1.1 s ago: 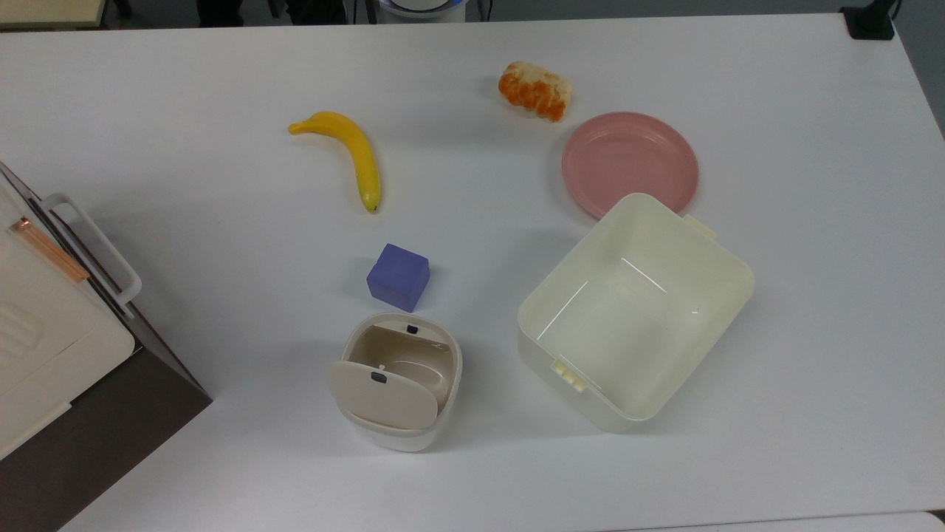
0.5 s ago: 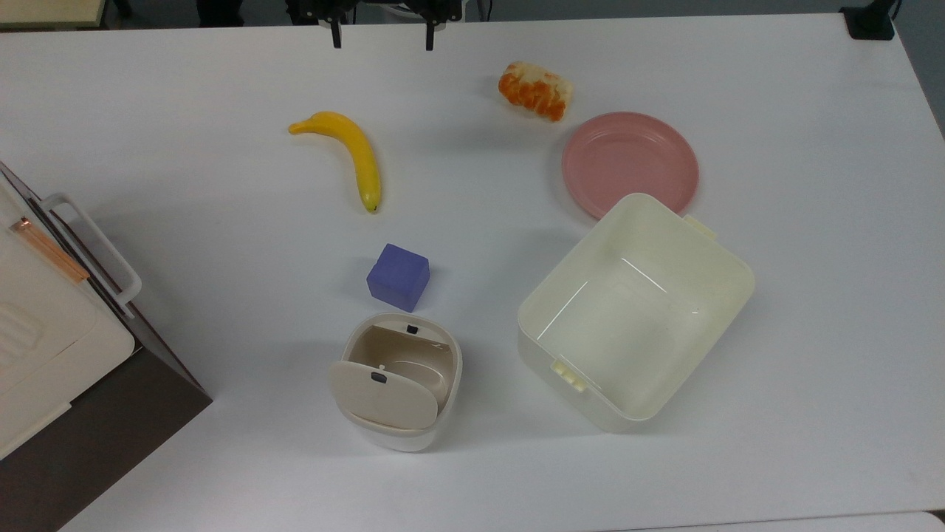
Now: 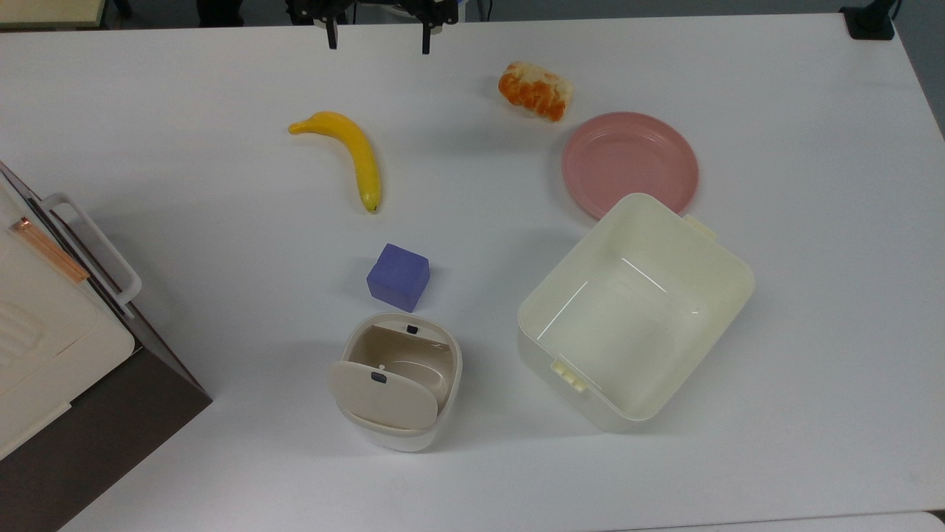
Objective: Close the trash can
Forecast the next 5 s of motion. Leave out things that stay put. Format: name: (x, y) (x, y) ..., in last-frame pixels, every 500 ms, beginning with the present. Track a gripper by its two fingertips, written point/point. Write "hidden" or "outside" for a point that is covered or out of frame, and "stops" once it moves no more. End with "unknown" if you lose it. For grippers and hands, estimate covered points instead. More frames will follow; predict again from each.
small beige trash can: (397, 384) (397, 384) (397, 384) (397, 384) (397, 384) (397, 384) (396, 383) (391, 380) (379, 377) (389, 391) (393, 398)
gripper: (339, 45)/(422, 50) (347, 108)/(406, 127) (393, 231)/(393, 231) (353, 303)/(354, 303) (341, 342)/(341, 343) (333, 382)/(333, 383) (352, 376)/(353, 377) (366, 344)/(367, 345) (365, 333)/(365, 334) (383, 352)/(384, 353) (375, 375)/(375, 376)

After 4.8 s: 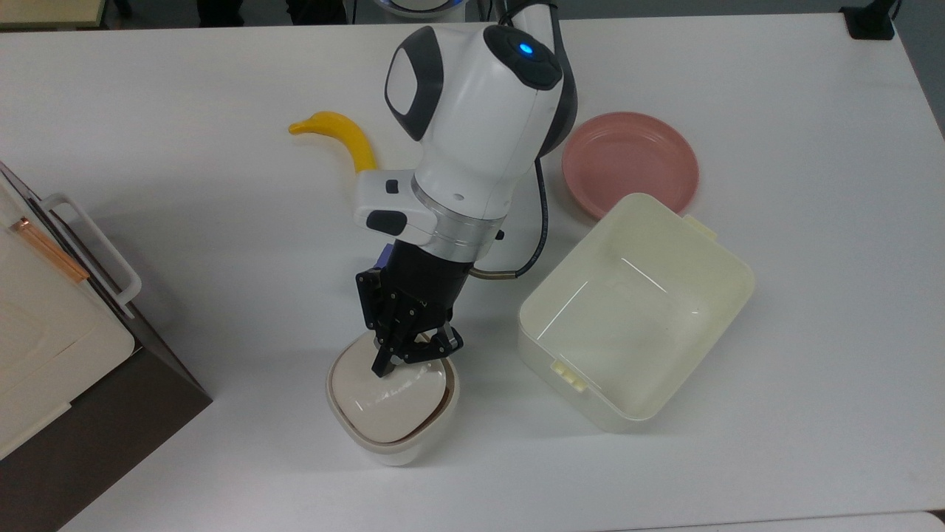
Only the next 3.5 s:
small beige trash can: (393, 398) (392, 397) (385, 394) (374, 389) (368, 383) stops
gripper: (383, 370)/(384, 370) (387, 377)/(387, 377) (440, 379)/(441, 379) (409, 372)/(410, 372) (412, 361)/(414, 362) (357, 262)/(385, 280) (331, 54)/(418, 70) (321, 25)/(406, 35)

